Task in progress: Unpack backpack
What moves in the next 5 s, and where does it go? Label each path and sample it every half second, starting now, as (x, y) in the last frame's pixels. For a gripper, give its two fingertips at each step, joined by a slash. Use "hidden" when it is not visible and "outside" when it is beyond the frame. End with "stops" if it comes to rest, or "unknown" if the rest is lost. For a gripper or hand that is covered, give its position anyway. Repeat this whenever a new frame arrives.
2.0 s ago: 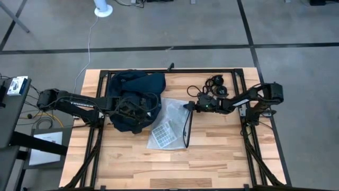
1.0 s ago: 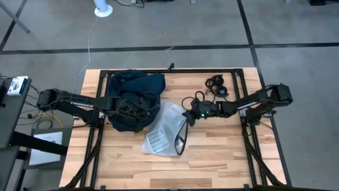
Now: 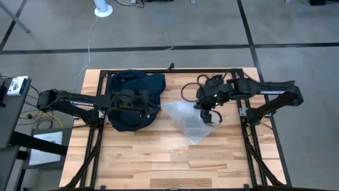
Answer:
translucent mesh zipper pouch: (193, 119) (183, 126) (175, 131) (172, 133) (172, 134) (172, 135) (171, 138) (168, 135) (154, 140) (151, 143) (152, 145)
left gripper: (158, 111)/(160, 107) (161, 112)/(163, 105) (165, 114)/(166, 104) (171, 119)/(172, 109) (174, 119)/(175, 115) (174, 119)/(174, 117) (171, 122)/(171, 120) (163, 120)/(163, 118) (156, 130)/(156, 128) (153, 133)/(153, 132) (151, 134)/(152, 132)
right gripper: (194, 108)/(193, 106) (184, 113)/(183, 111) (175, 117)/(174, 115) (172, 118)/(171, 116) (172, 119)/(171, 117) (172, 120)/(172, 119) (176, 124)/(176, 118) (179, 125)/(179, 116) (171, 126)/(170, 118) (163, 128)/(162, 120) (157, 131)/(155, 123)

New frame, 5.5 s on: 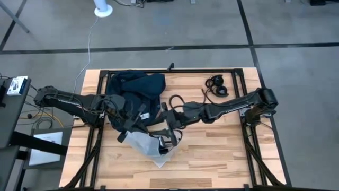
translucent mesh zipper pouch: (153, 146) (153, 147) (152, 147) (151, 147) (151, 147) (151, 147) (151, 145) (154, 148) (159, 150) (164, 143) (169, 147)
left gripper: (149, 135)/(150, 133) (148, 135)/(149, 134) (148, 136)/(149, 134) (147, 136)/(148, 134) (147, 136)/(148, 134) (147, 136)/(148, 134) (146, 130)/(148, 124) (144, 126)/(149, 116) (147, 126)/(152, 117) (151, 122)/(156, 115) (155, 120)/(160, 114)
right gripper: (150, 134)/(147, 125) (150, 135)/(148, 127) (150, 137)/(148, 129) (150, 138)/(148, 131) (148, 136)/(147, 134) (153, 132)/(152, 130) (157, 137)/(157, 136) (160, 141)/(159, 140) (163, 136)/(162, 134) (169, 133)/(168, 132) (173, 144)/(171, 143)

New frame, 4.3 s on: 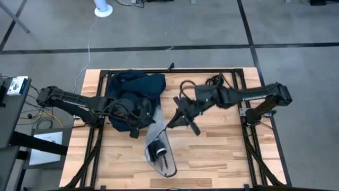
translucent mesh zipper pouch: (159, 145) (171, 141) (166, 151) (168, 144) (171, 141) (174, 140) (175, 140) (175, 140) (175, 140) (179, 139) (188, 142)
navy blue backpack: (135, 99) (135, 99) (135, 99) (135, 99) (135, 99) (135, 99) (135, 99) (135, 99) (135, 99) (137, 107) (140, 126)
left gripper: (153, 125)/(156, 120) (149, 117)/(156, 108) (160, 125)/(165, 120) (158, 130)/(163, 126) (154, 137)/(158, 133) (156, 142)/(159, 137) (153, 143)/(155, 139) (149, 144)/(151, 141) (147, 146)/(148, 144) (156, 155)/(157, 153) (173, 164)/(174, 162)
right gripper: (167, 127)/(166, 126) (172, 143)/(171, 141) (174, 145)/(172, 143) (178, 138)/(176, 136) (190, 131)/(188, 129) (202, 127)/(200, 125) (200, 135)/(199, 133) (194, 147)/(193, 144) (188, 155)/(188, 152) (196, 158)/(196, 155) (217, 154)/(217, 152)

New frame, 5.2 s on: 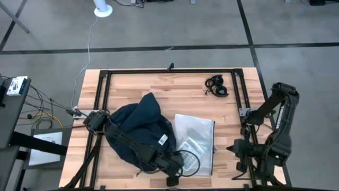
navy blue backpack: (141, 135) (141, 134) (141, 134) (142, 117) (142, 105) (141, 103) (140, 102) (140, 101) (140, 101) (138, 99) (137, 97)
left gripper: (180, 166)/(181, 164) (160, 149)/(161, 147) (140, 133)/(141, 130) (134, 117)/(135, 114) (142, 113)/(143, 110) (148, 135)/(148, 133) (140, 140)/(140, 138) (136, 133)/(137, 131) (149, 136)/(150, 134) (152, 131)/(153, 129) (145, 124)/(146, 122)
right gripper: (226, 149)/(226, 147) (215, 153)/(215, 151) (204, 157)/(204, 155) (193, 156)/(193, 155) (190, 156)/(190, 154) (190, 156)/(190, 154) (189, 155)/(189, 153) (192, 158)/(192, 157) (193, 161)/(193, 159) stops

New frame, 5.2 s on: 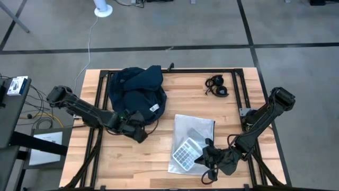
translucent mesh zipper pouch: (192, 145) (192, 145) (192, 145) (192, 145) (190, 146) (186, 148) (183, 150) stops
left gripper: (143, 123)/(144, 121) (160, 141)/(160, 139) (163, 146)/(163, 145) (162, 152)/(162, 150) (160, 151)/(160, 149) (160, 145)/(160, 143) (159, 138)/(160, 136) (160, 144)/(160, 142) (160, 150)/(160, 148) (159, 146)/(160, 144) (158, 127)/(158, 125)
right gripper: (194, 162)/(194, 161) (200, 171)/(200, 170) (213, 158)/(213, 156) (208, 143)/(208, 141) (202, 145)/(201, 143) (203, 159)/(203, 157) (204, 173)/(204, 171) (203, 163)/(203, 161) (202, 153)/(202, 151) (200, 149)/(200, 147) (198, 153)/(198, 152)

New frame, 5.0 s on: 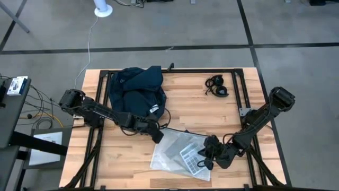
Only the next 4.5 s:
left gripper: (158, 127)/(158, 125) (158, 127)/(158, 123) (158, 127)/(158, 121) (159, 127)/(158, 120) (159, 127)/(159, 122) (159, 128)/(159, 122) (161, 129)/(162, 123) (163, 128)/(163, 126) (168, 132)/(168, 130) (172, 135)/(173, 133)
right gripper: (198, 153)/(198, 152) (199, 155)/(199, 154) (198, 154)/(198, 152) (198, 154)/(198, 152) (200, 156)/(200, 154) (199, 156)/(199, 154) (199, 156)/(199, 154) (199, 155)/(199, 154) (199, 155)/(199, 154) (197, 160)/(197, 159)

